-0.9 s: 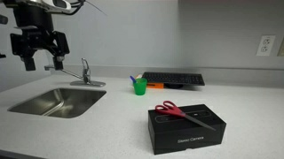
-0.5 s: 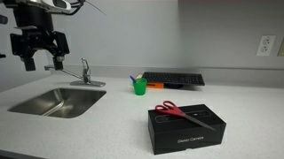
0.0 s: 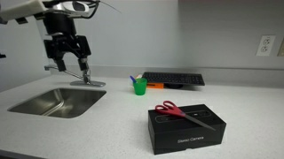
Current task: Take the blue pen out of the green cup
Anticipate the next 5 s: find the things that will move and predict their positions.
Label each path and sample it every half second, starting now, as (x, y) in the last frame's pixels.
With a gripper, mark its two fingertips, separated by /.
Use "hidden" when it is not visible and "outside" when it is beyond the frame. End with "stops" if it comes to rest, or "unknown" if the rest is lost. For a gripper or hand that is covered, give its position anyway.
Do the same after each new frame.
blue pen: (137, 84) (137, 84) (137, 84) (137, 84) (138, 85) (140, 85) (142, 83) (137, 69) (123, 71) (117, 85) (117, 93)
green cup: (140, 87) (140, 87) (140, 87) (140, 87) (141, 87) (143, 87) (145, 87) stops
black robot gripper: (63, 71)/(84, 70) (108, 79)/(123, 81) (119, 79)/(128, 81) (127, 79)/(132, 81) (133, 79)/(135, 81) (133, 79)/(135, 81) (135, 78)/(137, 79) (130, 64)/(131, 65) (116, 66)/(117, 67) (109, 82)/(110, 83) (109, 87)/(111, 90)

